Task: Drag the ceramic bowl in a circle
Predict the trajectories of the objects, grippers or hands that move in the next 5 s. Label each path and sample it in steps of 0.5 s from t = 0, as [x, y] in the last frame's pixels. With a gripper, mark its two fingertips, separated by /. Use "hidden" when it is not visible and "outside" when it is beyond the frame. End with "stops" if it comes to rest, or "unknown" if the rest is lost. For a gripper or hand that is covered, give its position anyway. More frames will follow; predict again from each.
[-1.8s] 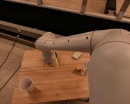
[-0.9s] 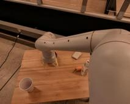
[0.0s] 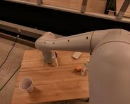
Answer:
dark purple ceramic bowl: [50, 57] [50, 57] [50, 57] [50, 57] [50, 57] [50, 57] [50, 57] [50, 57] [51, 57] [51, 59] [51, 62]
robot's right gripper: [45, 68]/[58, 67] [45, 68]/[58, 67] [45, 68]/[58, 67] [45, 68]/[58, 67] [49, 68]/[60, 65] [52, 62]/[62, 60] [53, 60]/[63, 57] [53, 58]/[62, 56] [56, 59]/[60, 58] [58, 60]/[59, 60] [57, 63]/[58, 63]

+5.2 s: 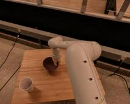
dark purple ceramic bowl: [51, 64] [56, 67] [61, 64] [59, 60] [53, 58] [51, 60] [52, 64] [55, 68] [59, 68] [60, 62] [56, 58]
robot's right gripper: [57, 66]/[58, 65] [62, 67]/[63, 67] [67, 64]/[68, 64] [65, 60]/[66, 60] [59, 57]/[60, 57] [53, 60]/[54, 60] [55, 66]/[56, 66] [62, 70]/[62, 70] [66, 67]/[66, 67] [67, 61]/[67, 60] [62, 57]/[63, 57]

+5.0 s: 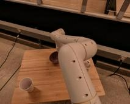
dark purple ceramic bowl: [56, 58] [50, 58] [45, 64] [49, 69] [54, 67] [54, 64] [51, 62] [50, 63] stops
robot's right gripper: [62, 57]/[63, 57] [56, 58]/[57, 58] [52, 63]/[53, 63] [57, 68]/[57, 68] [61, 66]/[62, 66] [61, 62]/[62, 62] [58, 61]/[58, 61] [56, 62]/[57, 62] [56, 62]/[57, 62] [56, 62]/[57, 62] [55, 63]/[59, 61]

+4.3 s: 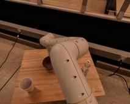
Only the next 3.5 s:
robot's right gripper: [56, 62]/[57, 62] [56, 63]/[58, 62] [53, 64]/[61, 60] [51, 64]/[62, 59] [51, 64]/[62, 59] [51, 64]/[62, 60] [46, 62]/[57, 57] [45, 62]/[57, 57]

